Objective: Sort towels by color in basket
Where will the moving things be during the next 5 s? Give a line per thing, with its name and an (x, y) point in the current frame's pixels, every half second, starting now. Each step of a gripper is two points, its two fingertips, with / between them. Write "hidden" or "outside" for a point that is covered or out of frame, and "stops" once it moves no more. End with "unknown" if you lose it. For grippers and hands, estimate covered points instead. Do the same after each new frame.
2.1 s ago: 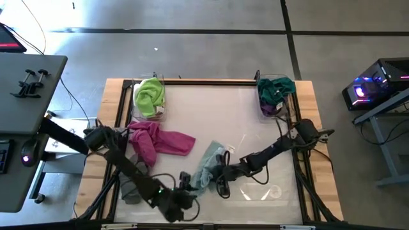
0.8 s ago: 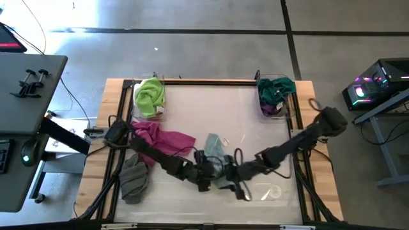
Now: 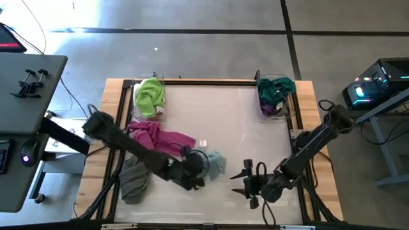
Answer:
light blue towel: (210, 164) (166, 107) (155, 109) (147, 109) stops
robot's left gripper: (207, 162)/(207, 163) (161, 108)/(162, 109) (150, 100)/(150, 100) (155, 105)/(160, 108) (142, 100)/(148, 103) (154, 104)/(155, 104) (148, 108)/(156, 111) (150, 95)/(157, 99) (150, 106)/(153, 107) (147, 92)/(153, 95) (148, 90)/(150, 90)
robot's right gripper: (232, 189)/(231, 179) (230, 189)/(229, 179) (228, 187)/(227, 177) (228, 187)/(228, 177) (230, 190)/(229, 180) (223, 173)/(223, 164) (227, 171)/(226, 162) (228, 163)/(227, 154) stops

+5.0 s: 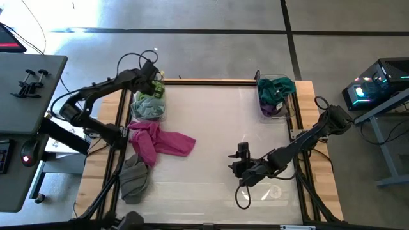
magenta towel: (158, 141) (158, 141) (158, 141) (158, 141) (158, 141) (158, 141) (178, 144) (202, 149) (220, 151) (223, 153) (222, 159)
robot's left gripper: (148, 90)/(150, 90) (149, 89)/(153, 91) (162, 97)/(165, 101) (172, 140)/(173, 143) (150, 141)/(152, 143) (141, 137)/(150, 141) (164, 143)/(169, 146) (198, 151)/(198, 152) (216, 157)/(216, 158) (215, 157)/(215, 162) (211, 142)/(213, 146)
robot's right gripper: (229, 165)/(229, 156) (228, 162)/(228, 153) (228, 162)/(228, 153) (226, 163)/(226, 154) (225, 165)/(225, 156) (224, 166)/(224, 157) (223, 167)/(223, 158) (223, 158)/(224, 150) (215, 161)/(215, 148) (214, 165)/(214, 157) (216, 176)/(216, 175)

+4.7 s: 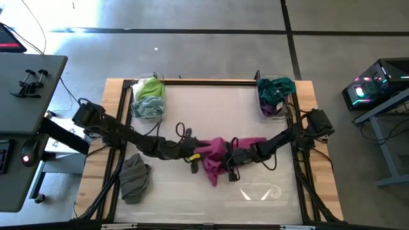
magenta towel: (224, 155) (221, 162) (232, 149) (234, 148) (230, 149) (226, 150) (222, 143) (217, 135) (213, 148) (215, 152) (215, 151)
robot's left gripper: (211, 146)/(213, 152) (212, 152)/(213, 156) (213, 169)/(213, 172) (218, 155)/(219, 157) (224, 146)/(224, 146) (205, 153)/(205, 153) (196, 156)/(196, 156) (209, 161)/(209, 161) (204, 161)/(204, 161) (201, 149)/(202, 150) (210, 151)/(212, 156)
robot's right gripper: (215, 167)/(214, 165) (216, 170)/(215, 169) (227, 143)/(227, 143) (226, 147)/(228, 140) (243, 140)/(247, 133) (211, 158)/(211, 158) (204, 162)/(204, 162) (224, 132)/(224, 132) (210, 136)/(210, 136) (205, 149)/(205, 148) (232, 152)/(233, 145)

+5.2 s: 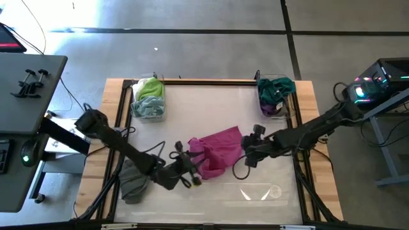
magenta towel: (215, 151) (216, 152) (215, 155) (212, 164) (211, 167) (211, 168) (210, 168) (208, 167) (206, 165) (203, 162) (201, 158)
robot's left gripper: (206, 151)/(208, 155) (207, 159)/(207, 160) (209, 164)/(209, 164) (209, 163)/(209, 163) (207, 171)/(207, 171) (201, 165)/(201, 166) (201, 167)/(201, 167) (197, 166)/(197, 166) (195, 172)/(196, 172) (205, 164)/(205, 164) (197, 153)/(197, 153)
robot's right gripper: (243, 147)/(245, 141) (236, 130)/(238, 124) (227, 138)/(227, 137) (217, 158)/(217, 158) (205, 162)/(205, 162) (202, 166)/(202, 163) (209, 170)/(207, 162) (225, 185)/(221, 178) (217, 179)/(217, 178) (209, 172)/(209, 172) (207, 158)/(207, 157)

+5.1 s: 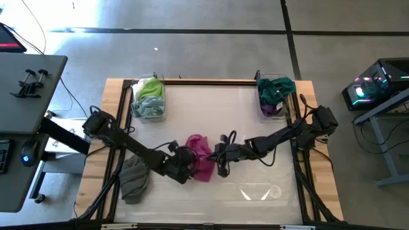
magenta towel: (200, 158) (208, 160) (214, 162) (212, 164) (210, 165) (213, 169) (216, 169) (214, 168) (235, 144) (256, 120) (272, 101)
robot's left gripper: (194, 153)/(194, 153) (197, 157)/(197, 157) (210, 160)/(210, 160) (212, 162)/(212, 162) (205, 152)/(205, 152) (209, 158)/(209, 158) (211, 163)/(211, 163) (203, 159)/(203, 159) (198, 152)/(198, 152) (203, 153)/(203, 153) (204, 153)/(204, 153)
robot's right gripper: (207, 157)/(208, 157) (221, 153)/(221, 147) (227, 160)/(228, 153) (215, 169)/(214, 158) (212, 167)/(212, 167) (213, 168)/(213, 167) (211, 169)/(210, 157) (213, 166)/(213, 164) (241, 138)/(241, 136) (284, 91)/(286, 90) (274, 97)/(278, 94)

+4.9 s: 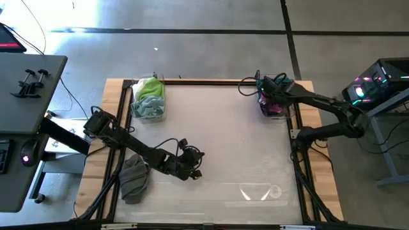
robot's right gripper: (275, 95)/(279, 92) (276, 95)/(284, 90) (282, 94)/(286, 91) (268, 104)/(269, 104) (270, 102)/(275, 99) (278, 96)/(284, 92) (292, 96)/(293, 95) (280, 103)/(280, 103) (279, 106)/(281, 104) (280, 99)/(284, 96) (279, 111)/(281, 109)

